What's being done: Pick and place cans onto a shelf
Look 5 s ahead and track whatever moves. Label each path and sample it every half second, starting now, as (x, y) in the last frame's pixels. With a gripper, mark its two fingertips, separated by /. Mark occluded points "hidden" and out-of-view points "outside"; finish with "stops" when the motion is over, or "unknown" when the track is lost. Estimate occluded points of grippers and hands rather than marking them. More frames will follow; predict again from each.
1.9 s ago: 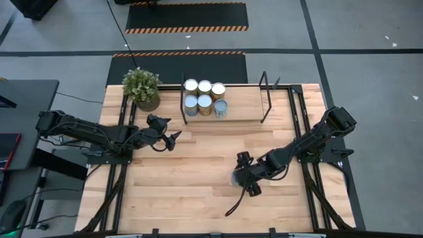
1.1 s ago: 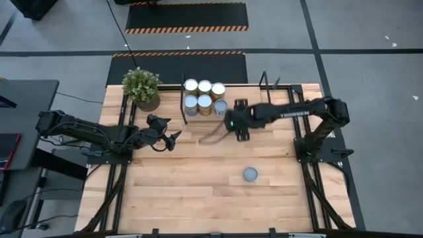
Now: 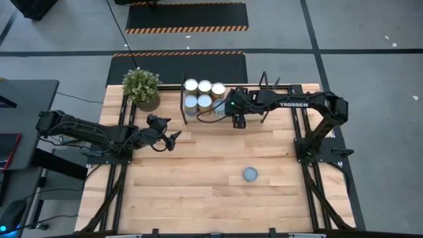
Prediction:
short blue can: (250, 175) (250, 175) (250, 175) (250, 175) (250, 175) (250, 175) hidden hidden (250, 175) (249, 171) (244, 138)
robot's right gripper: (232, 116)/(233, 102) (235, 109)/(237, 97) (233, 112)/(236, 100) (232, 115)/(233, 103) (232, 114)/(235, 100) (243, 121)/(246, 106) (241, 166)/(239, 150) (245, 182)/(241, 165) (247, 182)/(244, 165) (246, 177)/(245, 164) (236, 140)/(242, 128)

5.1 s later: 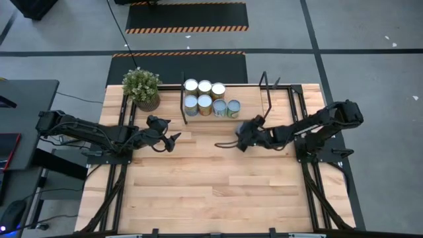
short blue can: (243, 131) (245, 118) (245, 117) hidden hidden hidden hidden hidden hidden hidden (248, 110)
robot's right gripper: (236, 134)/(243, 123) (239, 119)/(249, 110) (239, 120)/(248, 110) (245, 120)/(248, 108) (247, 118)/(249, 106) (249, 118)/(251, 103) (250, 116)/(252, 101) (260, 114)/(261, 98) (260, 112)/(259, 97) (256, 111)/(257, 96) (243, 122)/(247, 107)

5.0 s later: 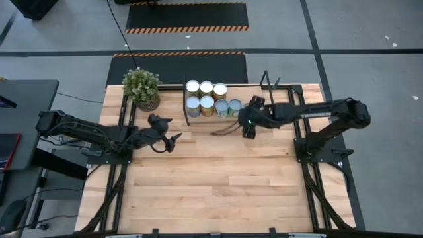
robot's left gripper: (173, 120)/(182, 133) (175, 117)/(184, 131) (177, 125)/(180, 141) (170, 121)/(172, 136) (161, 117)/(164, 131) (160, 116)/(164, 131) (164, 127)/(165, 144) stops
robot's right gripper: (243, 122)/(247, 107) (237, 143)/(239, 127) (248, 140)/(250, 123) (255, 139)/(257, 122) (258, 139)/(260, 123) stops

